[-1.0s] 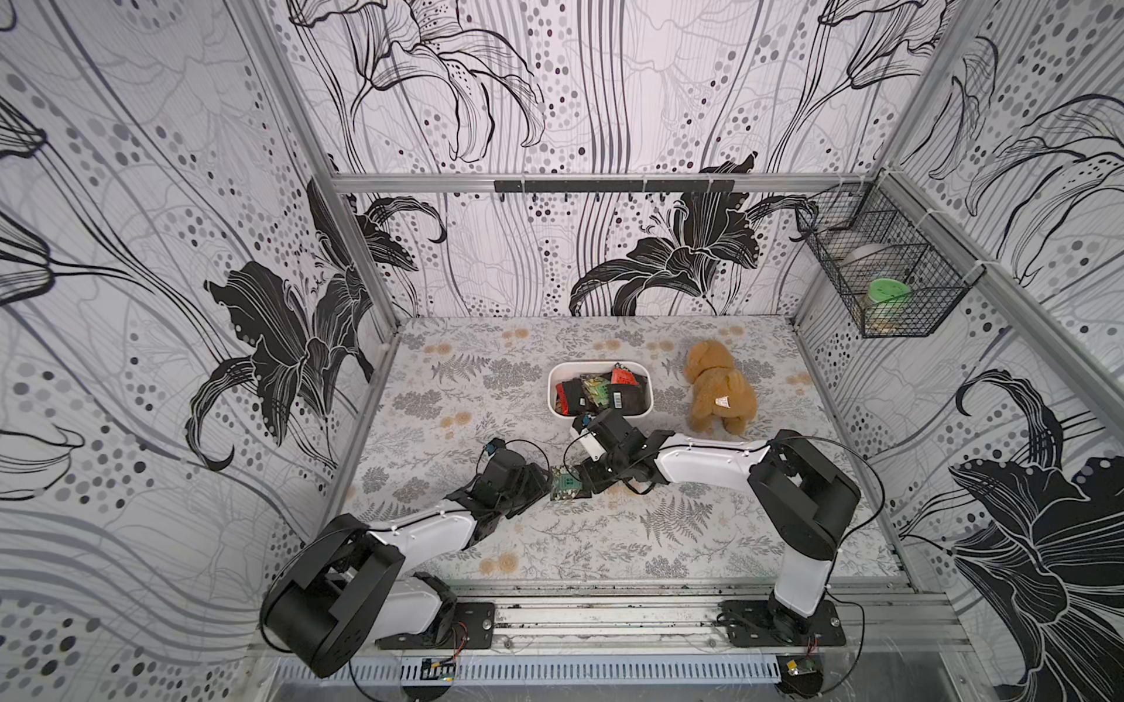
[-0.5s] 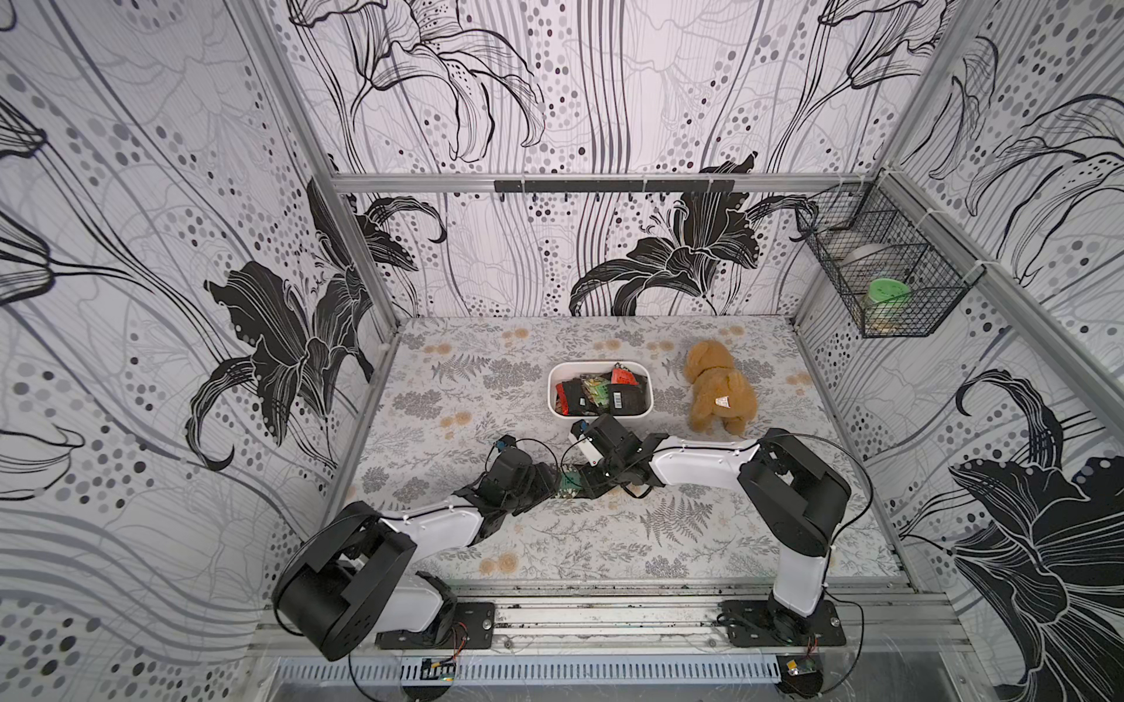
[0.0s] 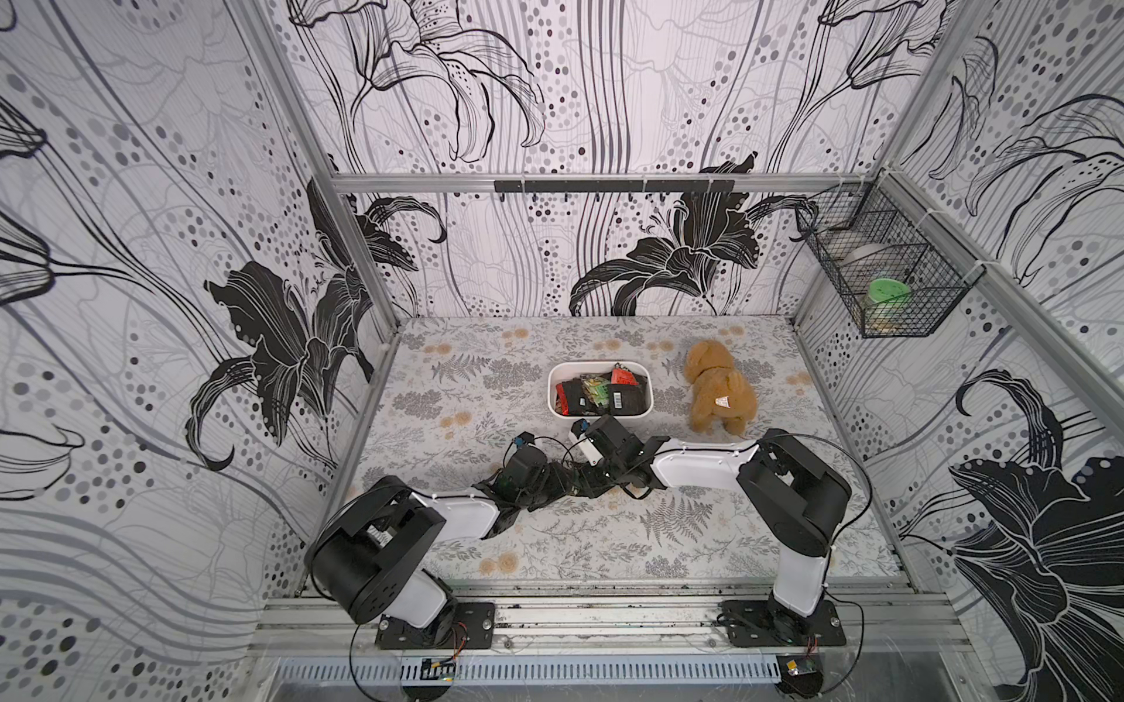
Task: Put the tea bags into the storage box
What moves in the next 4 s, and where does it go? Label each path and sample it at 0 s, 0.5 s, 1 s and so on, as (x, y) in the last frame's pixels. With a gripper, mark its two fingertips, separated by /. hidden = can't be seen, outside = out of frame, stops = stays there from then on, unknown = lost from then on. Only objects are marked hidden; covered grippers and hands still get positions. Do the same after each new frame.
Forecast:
green tea bag: (573, 479) (572, 468) (571, 425) hidden hidden hidden (622, 398) stops
robot's left gripper: (565, 483)/(575, 477) (569, 481)/(570, 481) (576, 403)/(577, 403) (617, 372)/(617, 372) (605, 379)/(605, 379) (591, 382)/(612, 377) (521, 381)/(563, 373) (452, 426)/(497, 414) (413, 440)/(455, 420)
robot's right gripper: (582, 479)/(583, 479) (595, 476)/(596, 475) (673, 444)/(690, 441) (678, 438)/(697, 437) (676, 438)/(696, 436) (675, 438)/(696, 437) (670, 435)/(708, 432) (703, 418)/(752, 416) (726, 425)/(772, 424)

